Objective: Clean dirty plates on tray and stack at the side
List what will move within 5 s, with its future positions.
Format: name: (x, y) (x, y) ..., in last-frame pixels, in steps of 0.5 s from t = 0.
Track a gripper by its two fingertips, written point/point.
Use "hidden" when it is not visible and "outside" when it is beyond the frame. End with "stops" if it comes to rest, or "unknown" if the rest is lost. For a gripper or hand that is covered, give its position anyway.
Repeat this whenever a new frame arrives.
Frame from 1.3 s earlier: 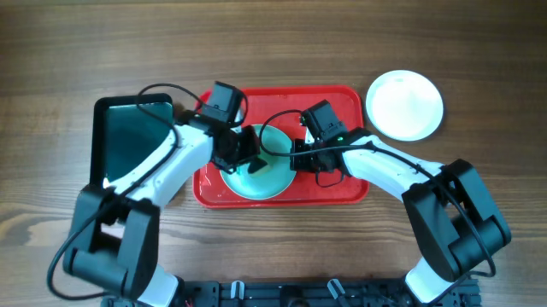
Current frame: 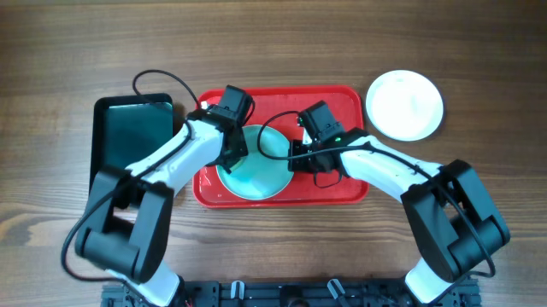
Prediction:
light teal plate: (255, 163) (255, 124) (258, 94) (277, 105) (293, 113) (379, 105) (405, 104) stops
green and yellow sponge: (236, 160) (177, 152) (129, 145) (131, 147) (132, 148) (132, 147) (132, 143) (134, 159) (125, 159) stops
robot's left gripper: (226, 153)/(226, 153) (135, 129)/(135, 129) (115, 139)/(115, 138) (116, 140)/(116, 140) (117, 141)/(117, 141) (118, 140)/(118, 140) (117, 137)/(117, 137) (125, 157)/(134, 142) (105, 157)/(128, 121) stops
robot's right gripper: (293, 163)/(293, 163) (298, 140)/(298, 140) (276, 72)/(277, 72) (299, 101)/(299, 101) (325, 123)/(325, 123) (406, 135)/(407, 135) (404, 106)/(414, 126) (315, 126)/(349, 144) (368, 150)/(409, 172) (378, 183)/(415, 206) (368, 172)/(408, 185)

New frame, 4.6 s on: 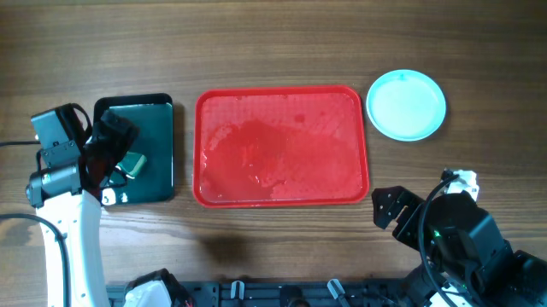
robot's left gripper: (106, 161)/(129, 124) (106, 161)/(129, 124) (106, 161)/(129, 124) (106, 161)/(129, 124) (106, 161)/(129, 124) (109, 168)/(133, 131) (145, 169)/(186, 163) (146, 162)/(187, 160) (141, 162)/(188, 163) (135, 164)/(181, 161) (135, 164)/(181, 161)
robot's right gripper: (375, 190)/(413, 211) (367, 159)/(406, 161) (361, 172)/(395, 157) (382, 160)/(427, 153) stops

